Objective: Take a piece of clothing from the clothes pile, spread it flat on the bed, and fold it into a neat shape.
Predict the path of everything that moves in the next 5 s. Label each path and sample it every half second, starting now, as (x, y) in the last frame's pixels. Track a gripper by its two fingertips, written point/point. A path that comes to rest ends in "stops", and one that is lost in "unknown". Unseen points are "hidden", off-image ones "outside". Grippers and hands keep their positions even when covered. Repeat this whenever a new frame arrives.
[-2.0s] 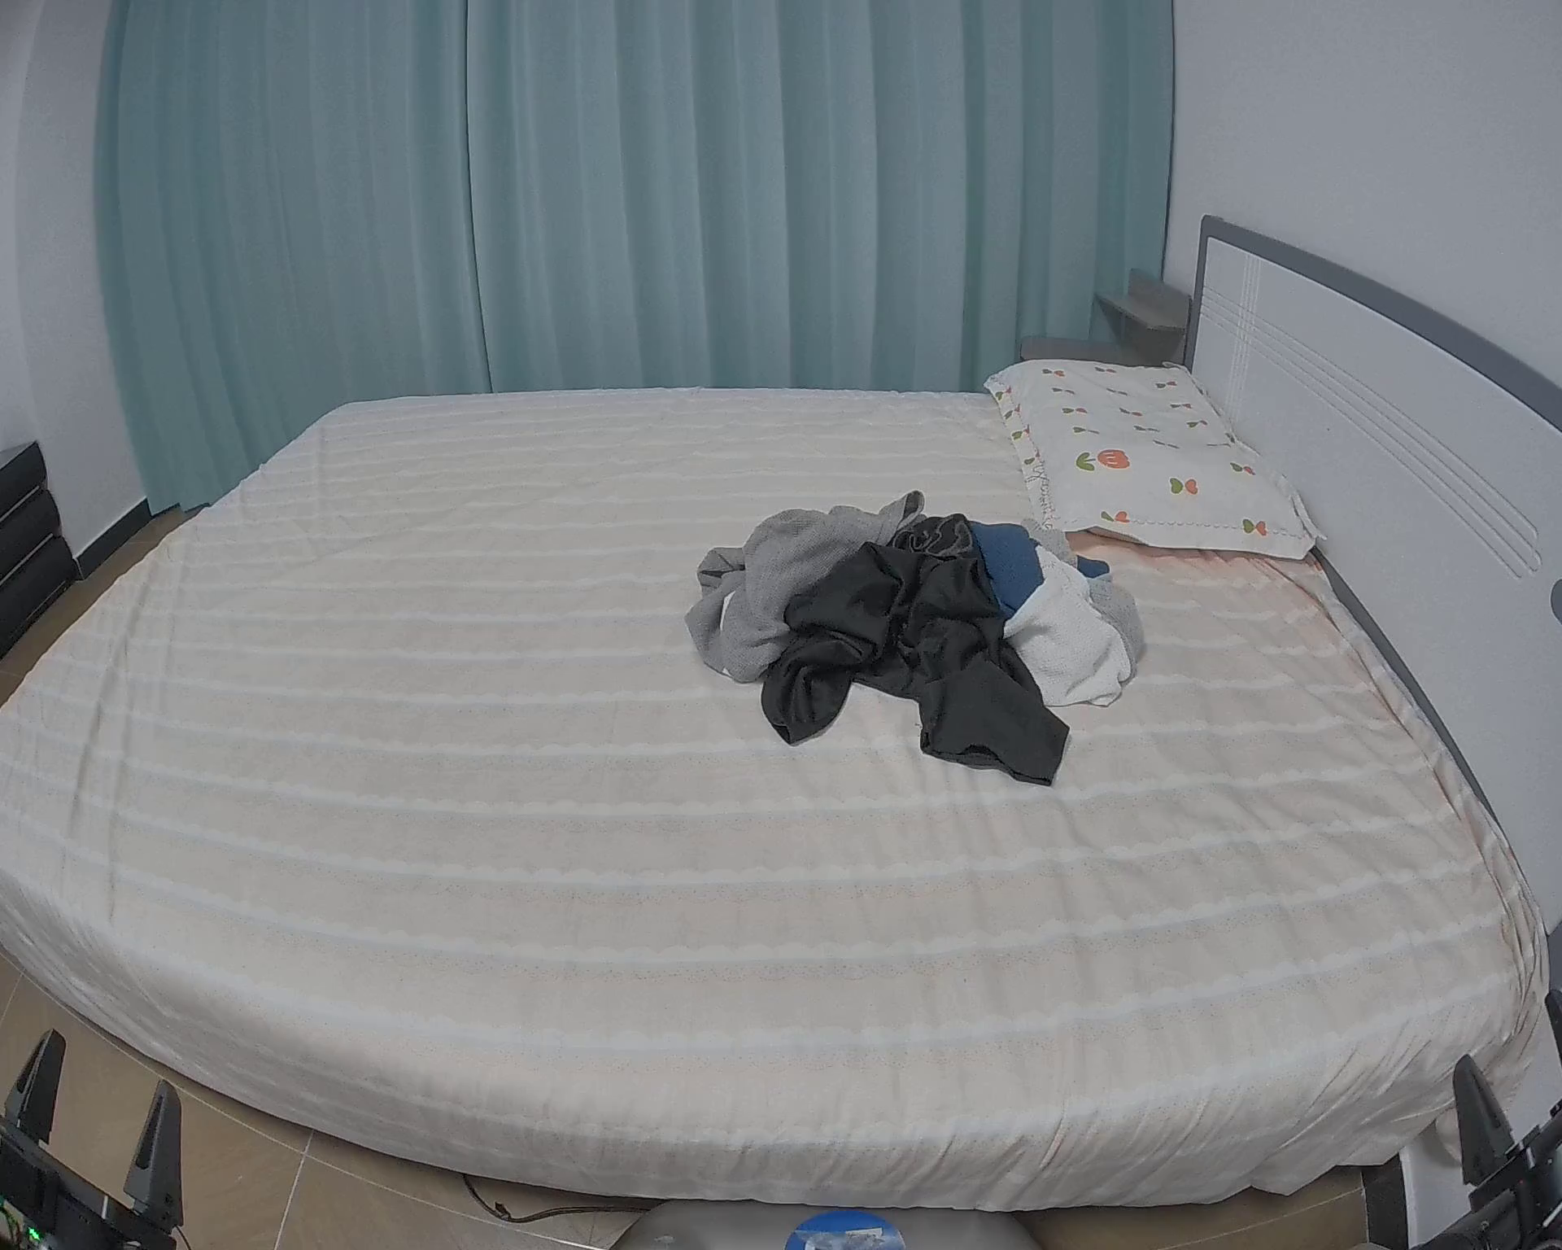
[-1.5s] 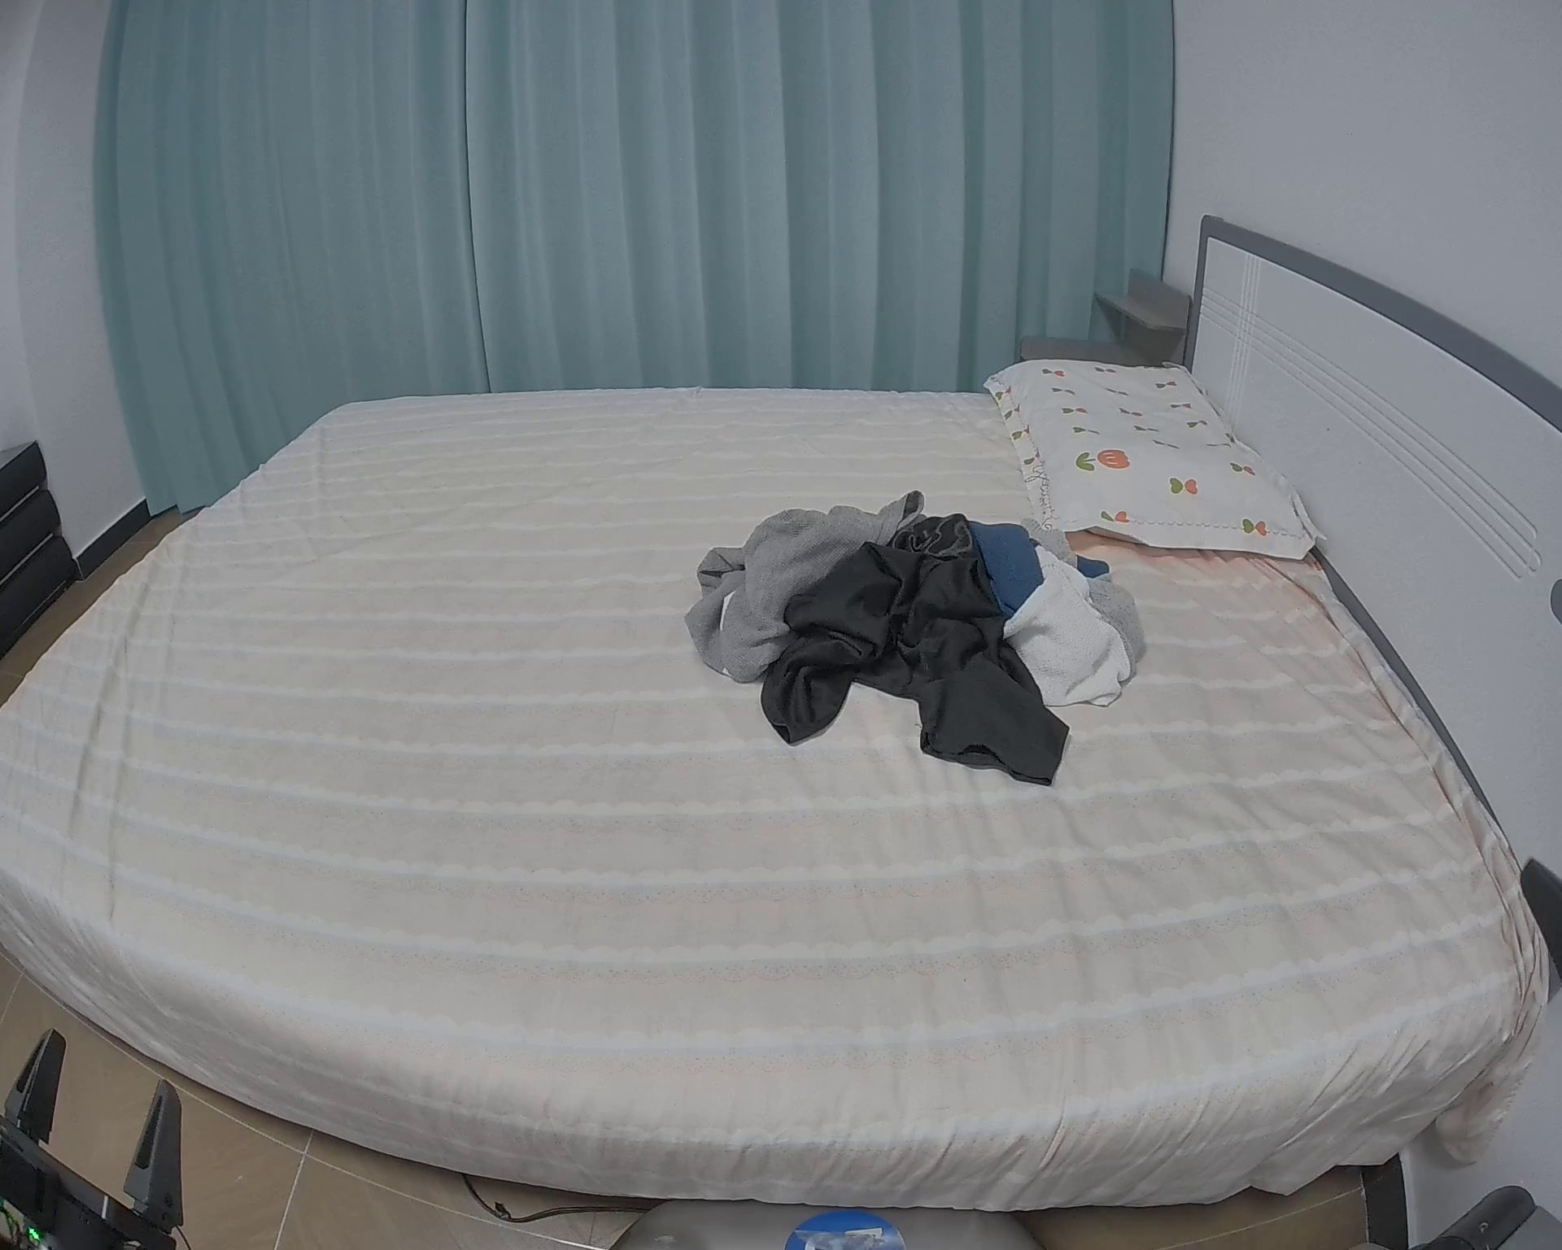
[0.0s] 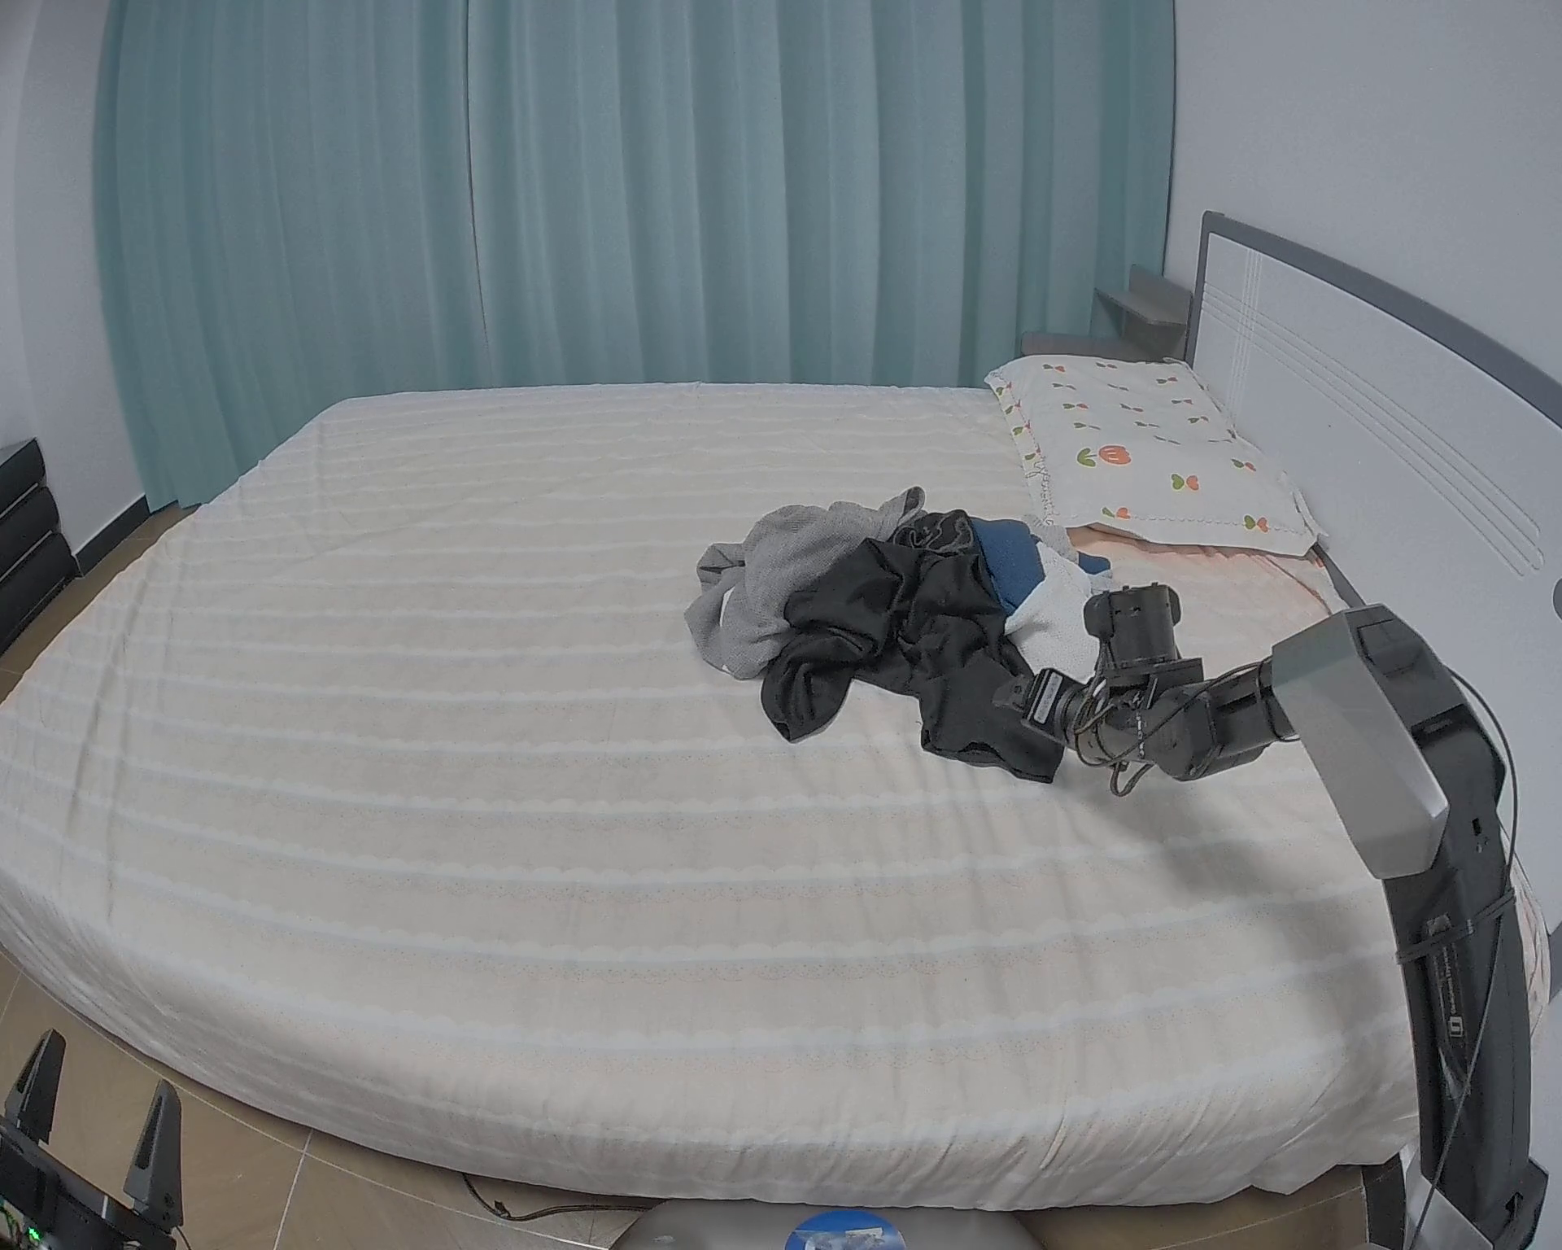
black T-shirt: (913, 644) (913, 644) (913, 645) (915, 647) (928, 654) (940, 701) (981, 718) stops
robot's left gripper: (64, 1038)/(171, 1088) (64, 1038)/(171, 1088) (64, 1038)/(171, 1088) (64, 1038)/(171, 1088) (64, 1038)/(171, 1088) (64, 1038)/(171, 1088) (64, 1036)/(173, 1089) (22, 978)/(109, 1032) (187, 936)/(293, 1005) (384, 930)/(497, 976) (566, 888)/(687, 897)
robot's right gripper: (1003, 695)/(1082, 736) (991, 711)/(1064, 756) (993, 718)/(1030, 744) (1008, 736)/(1012, 739) (1033, 746)/(1036, 750) (1035, 605)/(1037, 611) (1047, 477)/(1049, 483) (1078, 358)/(1079, 365) (1060, 353)/(1061, 359) (1058, 369)/(1059, 375) (1061, 370)/(1063, 377)

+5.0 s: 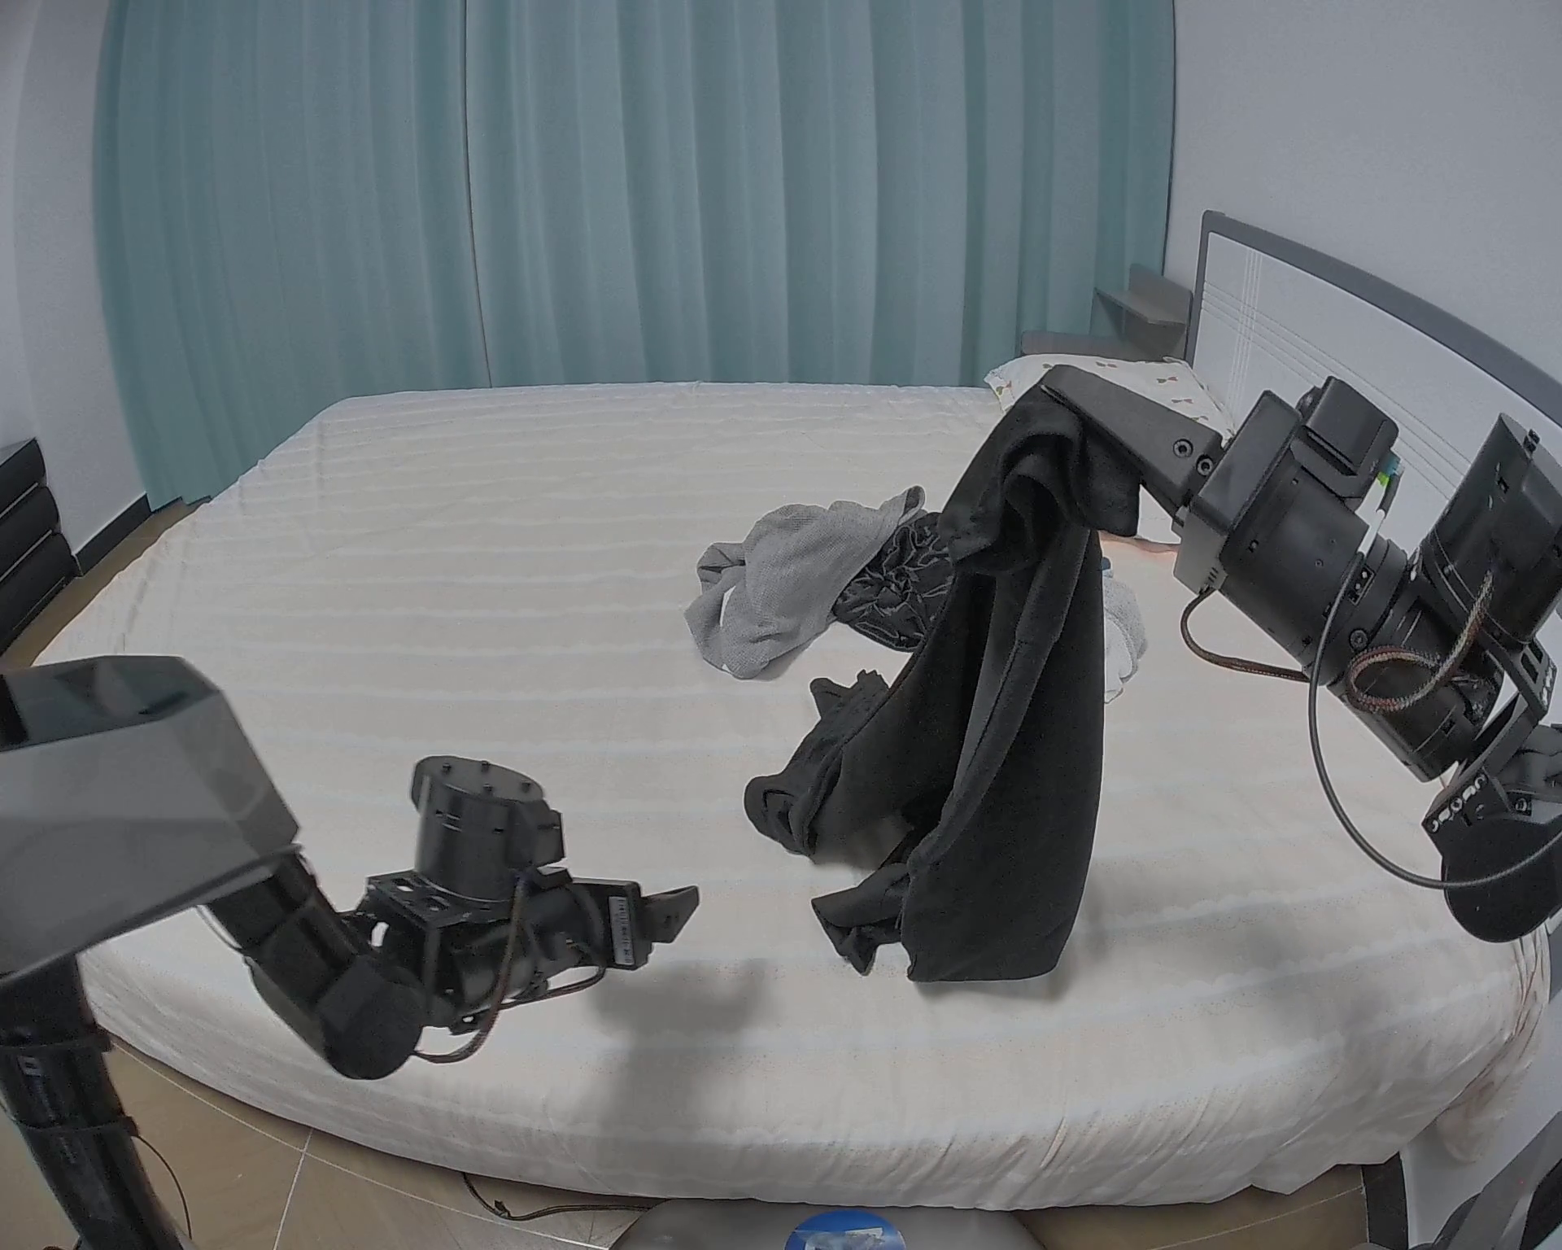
black T-shirt: (976, 723) (979, 715) (984, 718) (996, 725) (978, 715) (912, 630) (895, 771) (882, 822) (873, 804) (881, 797) (899, 793)
robot's left gripper: (566, 888)/(687, 897) (675, 855)/(790, 856) (735, 834)/(813, 832) (744, 812)/(751, 811) (618, 660)/(624, 657) (512, 491)/(518, 486) (588, 672)/(593, 666) (619, 771)/(624, 766) (609, 788)/(614, 782) (589, 782)/(594, 776) (585, 779)/(590, 774)
robot's right gripper: (1061, 370)/(1063, 377) (1067, 356)/(1069, 362) (1074, 360)/(1076, 366) (1097, 378)/(1099, 383) (1130, 400)/(1133, 405) (1172, 257)/(1174, 262) (1039, 580)/(1042, 586) (1026, 640)/(1029, 646) (1025, 658)/(1029, 663) stops

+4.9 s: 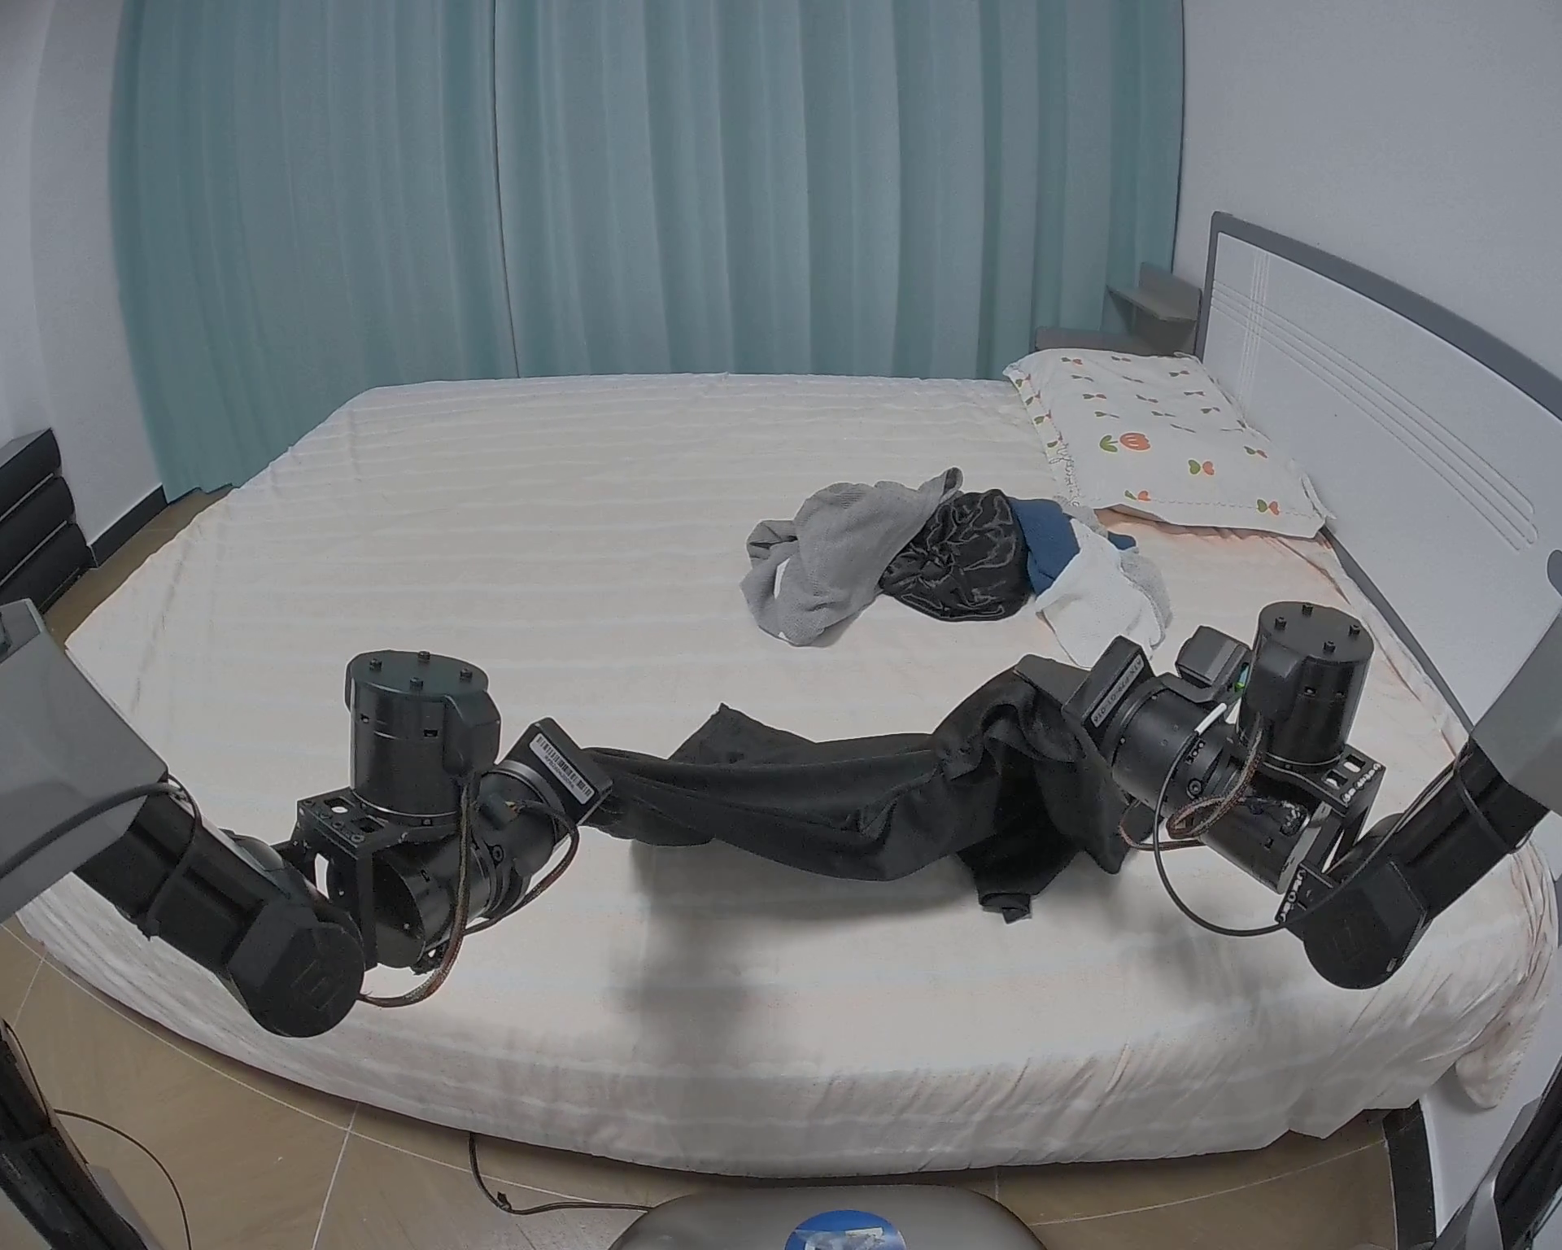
black T-shirt: (891, 794) (930, 789) (949, 786) (961, 784) (965, 792) (959, 820) (969, 779) (915, 601) (892, 687) (868, 773) (844, 859)
robot's left gripper: (586, 781)/(591, 775) (584, 778)/(589, 772) (584, 773)/(589, 767) (577, 768)/(582, 762) (567, 769)/(571, 763) (569, 810)/(574, 805) (532, 797)/(538, 791) (479, 492)/(484, 484) (536, 460)/(541, 453) (581, 557)/(586, 552) (608, 662)/(614, 657)
robot's right gripper: (1026, 662)/(1030, 667) (1032, 634)/(1035, 639) (1037, 613)/(1040, 618) (1049, 597)/(1052, 602) (1064, 594)/(1067, 599) (1119, 651)/(1121, 656) (1234, 600)/(1236, 606) (1349, 252)/(1350, 260) (1208, 297)/(1212, 303) (1126, 422)/(1129, 427) (1075, 560)/(1079, 565)

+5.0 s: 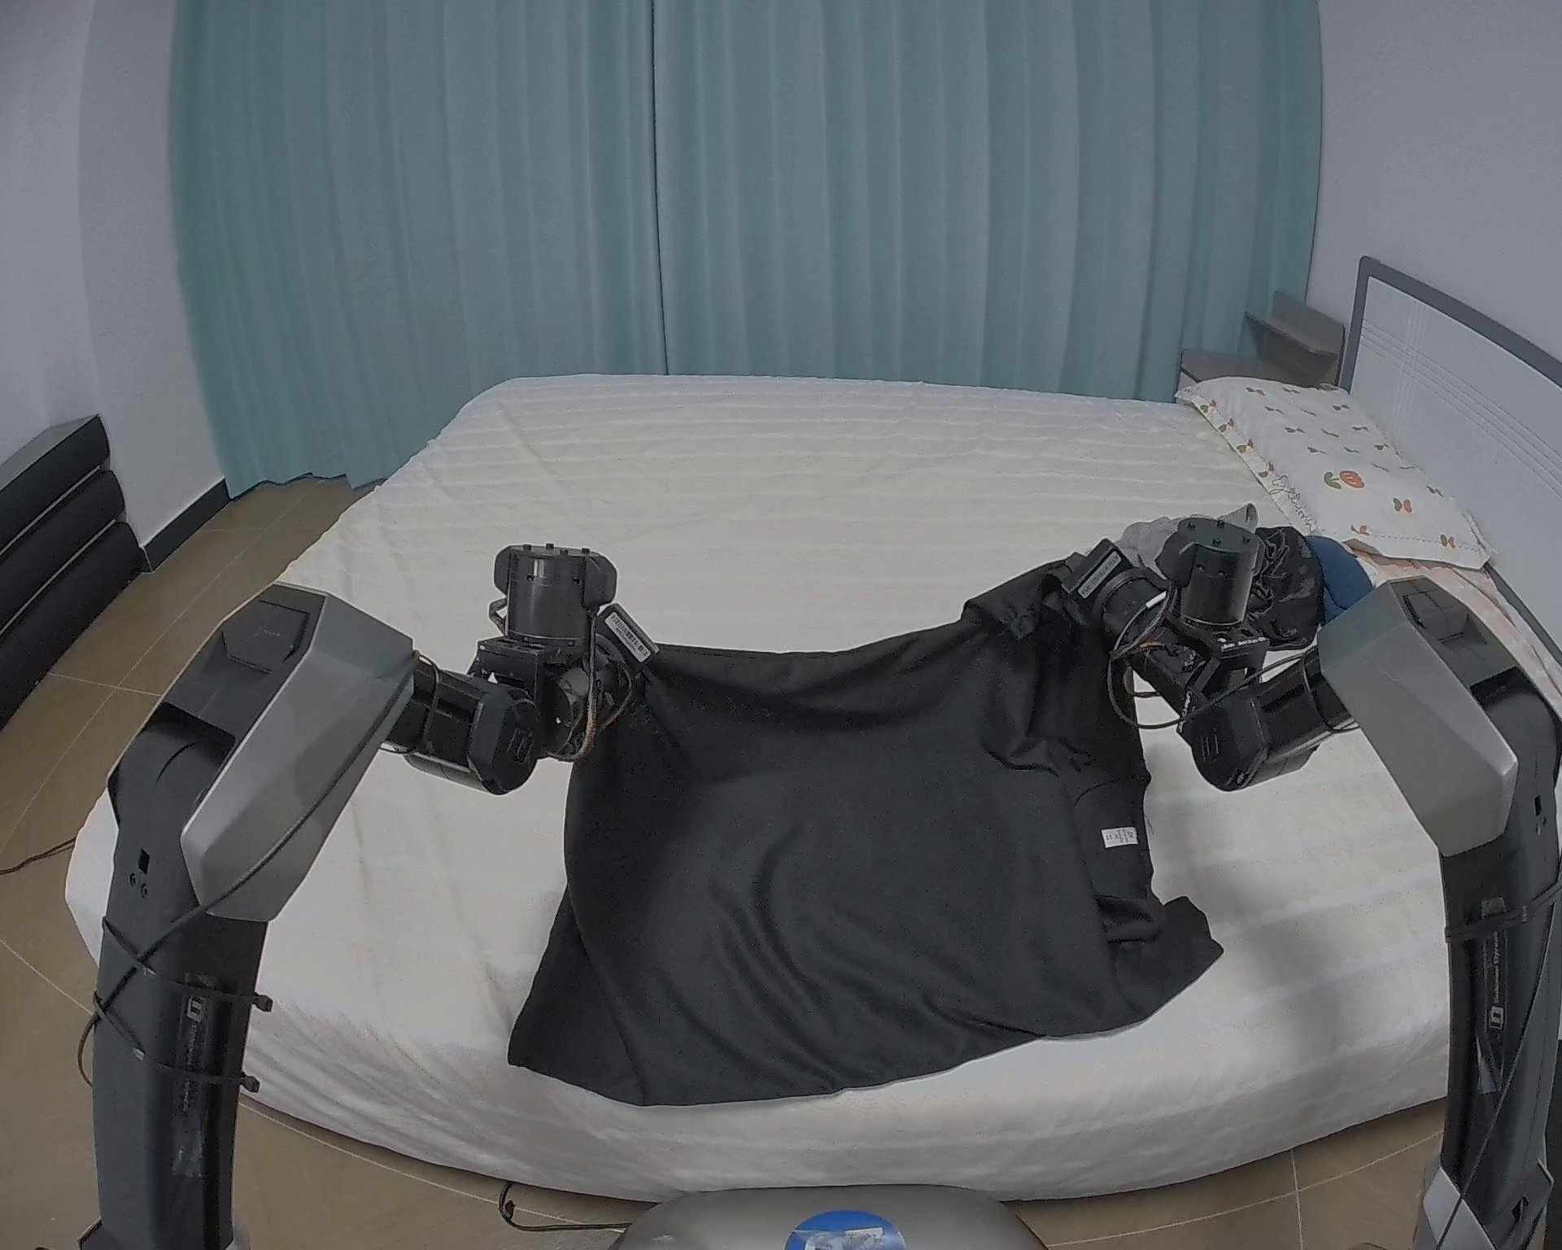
black T-shirt: (844, 859) (844, 869) (844, 878) (844, 881) (844, 881) (844, 881) (842, 857) (842, 847) (842, 847) (838, 836) (834, 827)
robot's left gripper: (608, 662)/(614, 657) (551, 708)/(621, 638) (527, 723)/(594, 653) (541, 809)/(614, 744) (511, 805)/(580, 729) (492, 878)/(560, 798) (504, 977)/(583, 903) (505, 1014)/(594, 954) (539, 986)/(544, 983) (481, 936)/(486, 932) (464, 918)/(469, 914)
robot's right gripper: (1075, 560)/(1079, 565) (1068, 579)/(1124, 642) (1095, 613)/(1145, 679) (1105, 666)/(1154, 734) (1127, 710)/(1172, 784) (1142, 788)/(1196, 851) (1152, 829)/(1212, 883) (1152, 834)/(1211, 888) (1140, 842)/(1201, 895) (1091, 820)/(1156, 872) (1085, 829)/(1117, 854)

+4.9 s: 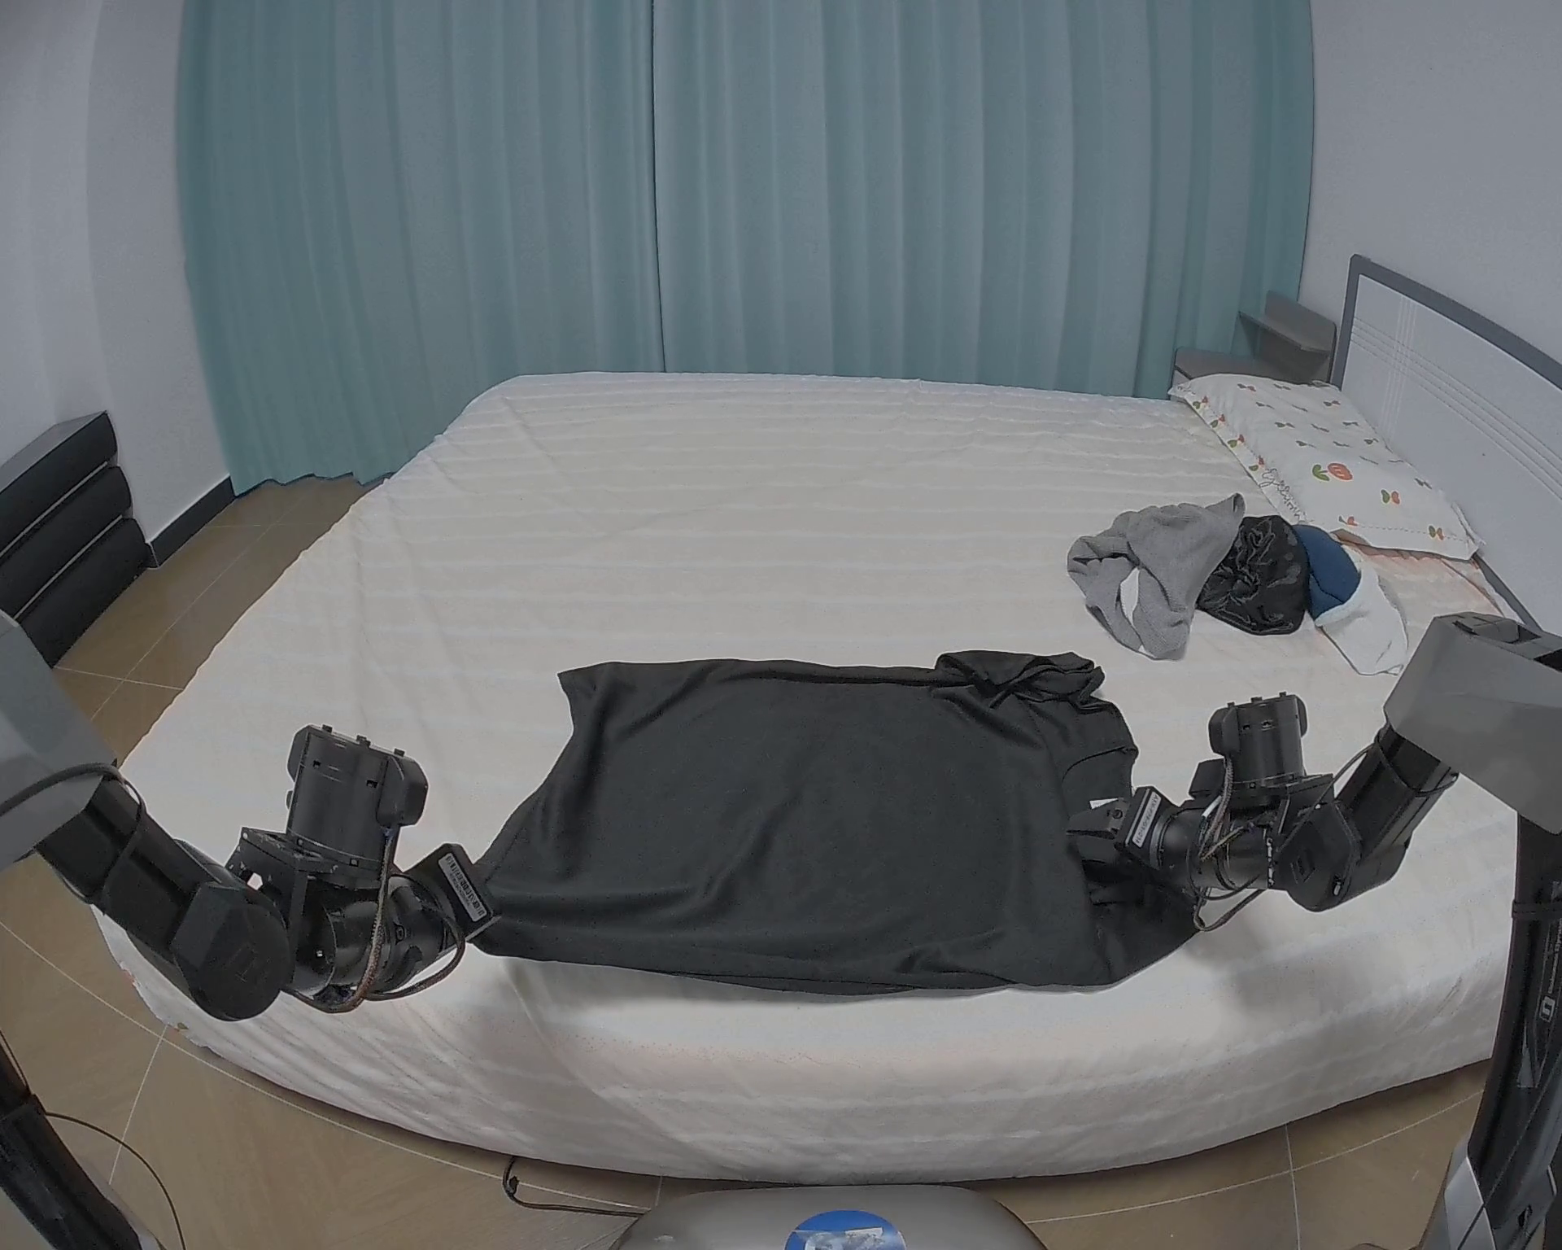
black T-shirt: (835, 828) (830, 825) (827, 818) (827, 818) (832, 822) (838, 827) (844, 833) (844, 847) (843, 862) (842, 877) (844, 912)
robot's left gripper: (466, 919)/(472, 916) (442, 899)/(447, 895) (429, 891)/(434, 887) (431, 893)/(436, 889) (431, 894)/(436, 890) (433, 900)/(438, 896) (422, 917)/(428, 913) (416, 967)/(422, 964) (386, 996)/(495, 957) (399, 954)/(500, 897) (401, 952)/(501, 895)
robot's right gripper: (1074, 823)/(1130, 866) (1110, 764)/(1115, 768) (1103, 702)/(1117, 715) (1104, 726)/(1161, 784) (1107, 854)/(1169, 891) (1146, 903)/(1150, 905) (1215, 934)/(1218, 936) (1239, 979)/(1243, 982) (1195, 934)/(1257, 967) (1178, 903)/(1239, 943) (1173, 911)/(1235, 950)

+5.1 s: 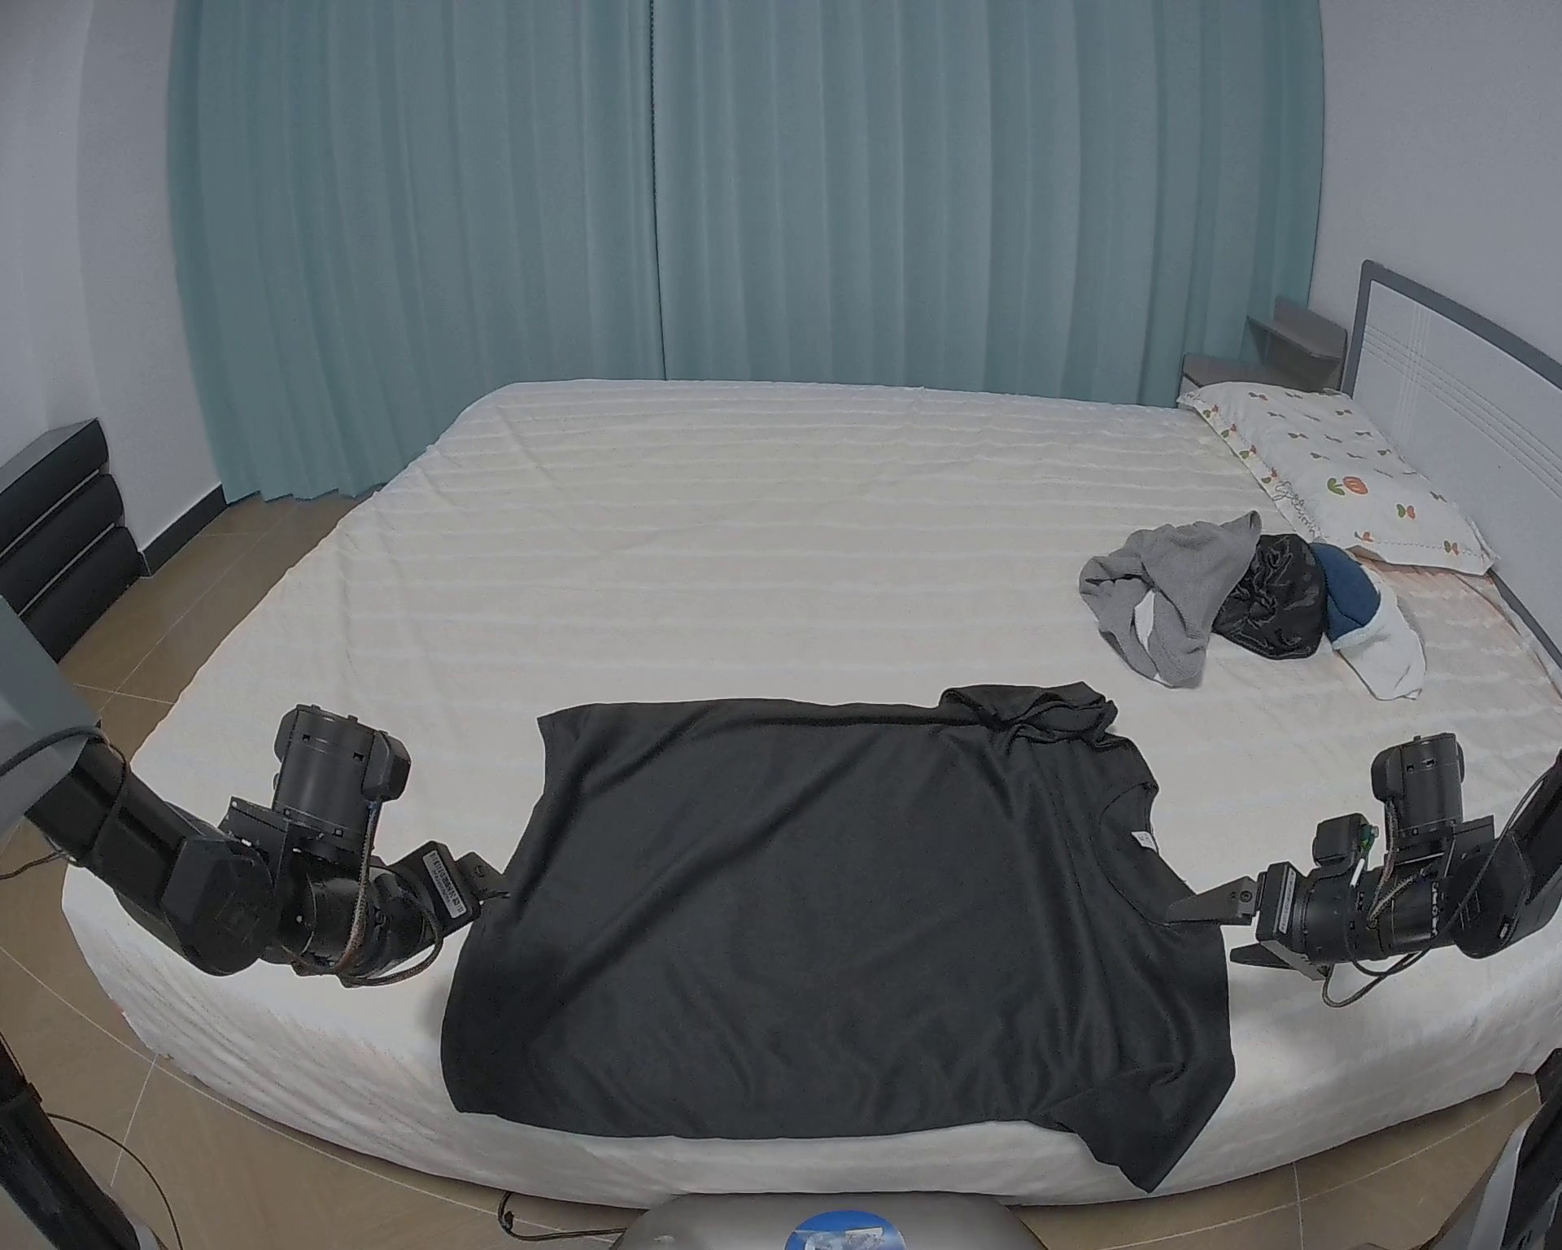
black T-shirt: (844, 920) (844, 940) (844, 964) (844, 974) (844, 974) (844, 974) (832, 967) (816, 958) (801, 950) stops
robot's left gripper: (401, 952)/(502, 894) (421, 939)/(512, 868) (430, 903)/(515, 830) (467, 783)/(538, 710) (512, 783)/(579, 720) (543, 767)/(552, 757) (530, 748)/(534, 744) (511, 700)/(515, 696) (477, 635)/(481, 631) (469, 681)/(485, 668) (442, 732)/(512, 672)
robot's right gripper: (1172, 912)/(1234, 951) (1168, 911)/(1231, 950) (1166, 916)/(1228, 955) (1164, 918)/(1226, 960) (1158, 916)/(1219, 960) (1157, 914)/(1218, 959) (1157, 914)/(1219, 958) (1161, 888)/(1219, 939) (1152, 889)/(1210, 942) (1149, 858)/(1205, 914) (1111, 828)/(1175, 883)

